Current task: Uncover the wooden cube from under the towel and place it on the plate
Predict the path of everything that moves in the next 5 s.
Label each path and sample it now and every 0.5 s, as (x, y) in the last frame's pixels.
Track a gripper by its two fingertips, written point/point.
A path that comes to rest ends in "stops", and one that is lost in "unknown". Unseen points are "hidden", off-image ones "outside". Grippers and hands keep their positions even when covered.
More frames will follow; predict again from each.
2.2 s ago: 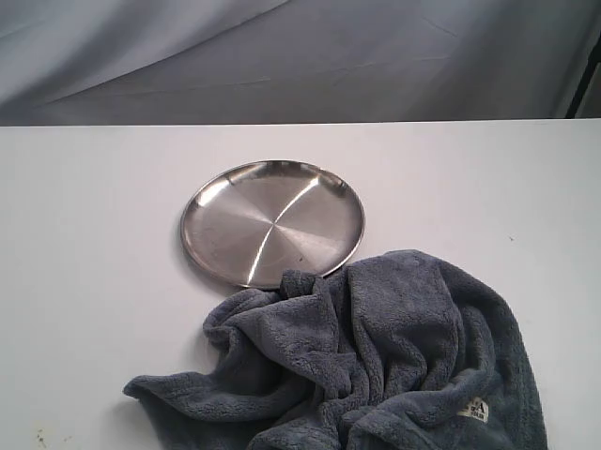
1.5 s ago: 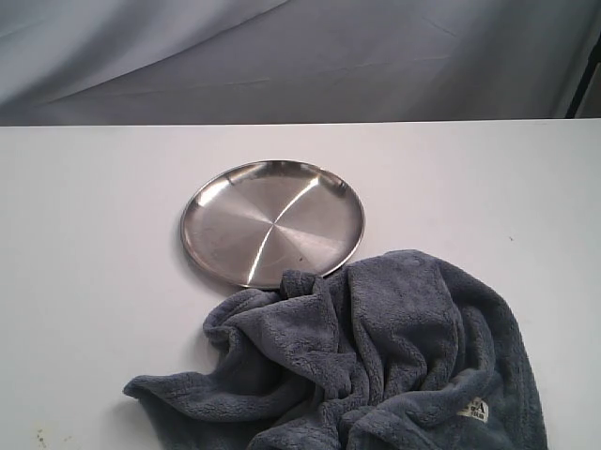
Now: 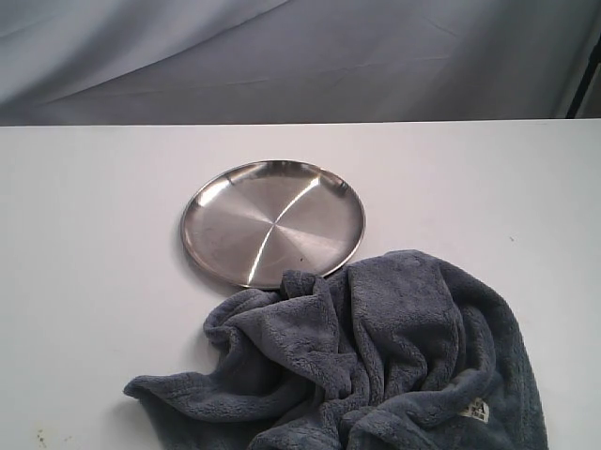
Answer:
robot's right gripper: outside (491, 323)/(491, 323) (311, 248)/(311, 248) (391, 198)/(391, 198) (467, 240)/(467, 240) (391, 301)/(391, 301) (488, 246)/(488, 246) (461, 245)/(492, 220) (464, 278)/(493, 251) (463, 302)/(491, 276) (453, 310)/(476, 287)

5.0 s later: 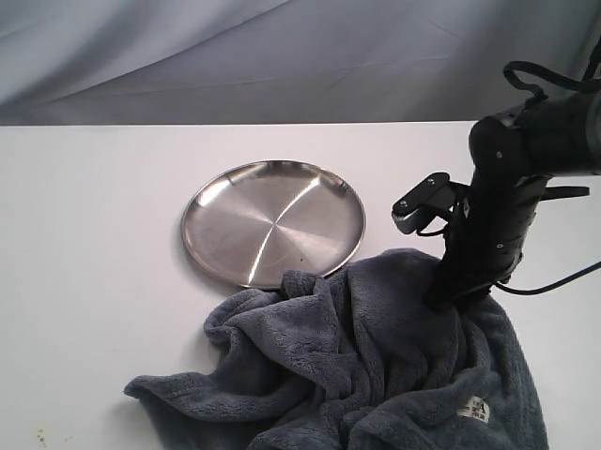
dark grey towel: (362, 361) (362, 359) (364, 350) (355, 360) (346, 370) (344, 368) (346, 362) stops
robot's right gripper: (453, 310)/(476, 287) (476, 291)/(477, 290) (466, 253)/(467, 252) (408, 280)/(409, 280) (344, 315)/(378, 301) (271, 375)/(321, 333) (406, 360)/(438, 326) (497, 362)/(536, 348) (473, 359)/(542, 341) (500, 320)/(572, 306) (503, 387)/(570, 369)

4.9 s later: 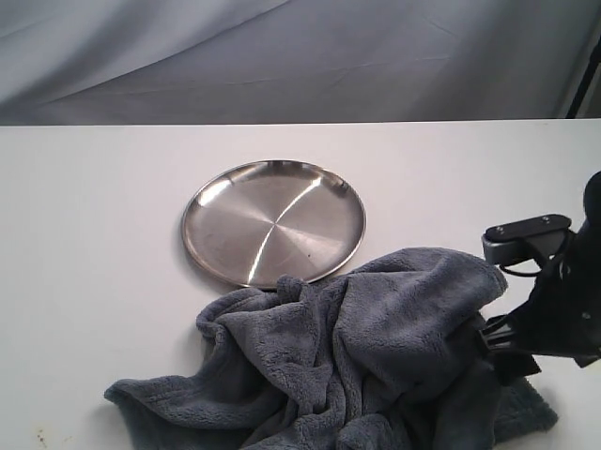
dark grey towel: (346, 361) (346, 361) (346, 360) (349, 358) (340, 357) (313, 360) (304, 362) (297, 364) stops
robot's right gripper: (505, 376)/(573, 358) (497, 398)/(556, 380) (512, 394)/(515, 394) (503, 318)/(506, 318) (399, 278)/(402, 278) (307, 323)/(310, 321) (264, 404)/(267, 400) (187, 420)/(198, 405) (156, 441)/(179, 408) (343, 308)/(380, 283) (371, 298)/(412, 283)

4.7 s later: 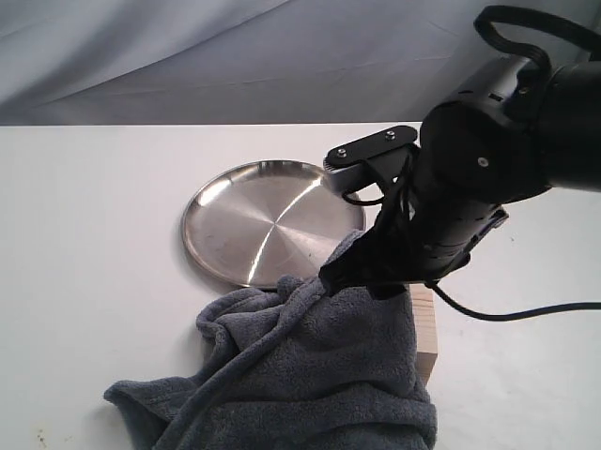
dark grey towel: (296, 365) (296, 365) (295, 365) (277, 375) (263, 383) (269, 387) (272, 391) (264, 395) (230, 346) (263, 200) (428, 155)
robot's right gripper: (366, 291)/(407, 273) (378, 319)/(417, 305) (372, 307)/(374, 306) (235, 288)/(236, 287) (204, 389)/(223, 369) (221, 434)/(271, 357) outside/(296, 408) outside/(281, 439) (176, 333)/(193, 305) (218, 113)/(236, 91) (462, 35)/(482, 22)

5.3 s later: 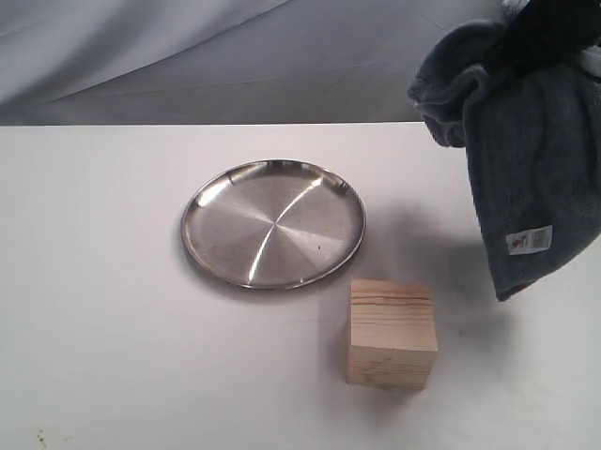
dark grey towel: (526, 143) (501, 233) (501, 246) (498, 242) stops
wooden cube: (392, 334) (392, 334) (392, 334) (392, 334) (392, 334) (392, 334) (392, 334) (392, 334) (388, 331) (382, 328) (345, 250)
robot's right gripper: (512, 76)/(530, 65) (466, 193)/(481, 185) (454, 196)/(516, 166) (460, 126)/(528, 91) (344, 259)/(371, 189) (376, 351)/(378, 259) (384, 362)/(382, 273) (384, 386)/(381, 301) (378, 376)/(377, 310) (374, 371)/(376, 305) (311, 284)/(340, 225)

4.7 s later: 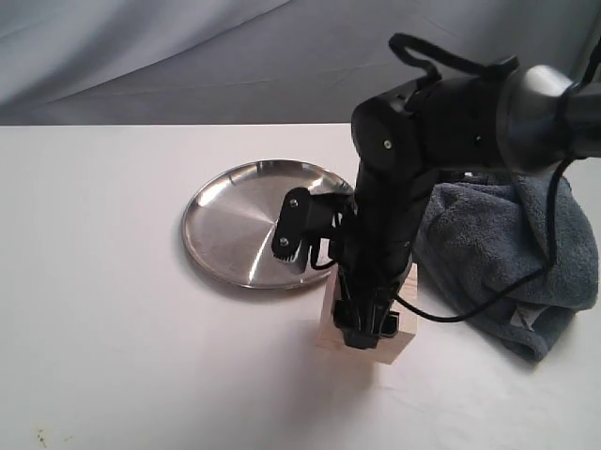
wooden cube: (369, 307) (328, 212) (311, 199) (306, 206) (300, 209) stops
robot's right gripper: (355, 345)/(362, 280) (294, 217)/(340, 177) (272, 199)/(320, 182) (274, 215)/(321, 199) (270, 213)/(318, 198) (261, 207)/(317, 192) (274, 166)/(331, 146) (324, 123)/(342, 115) (437, 60)/(437, 60) (563, 77)/(563, 77) outside

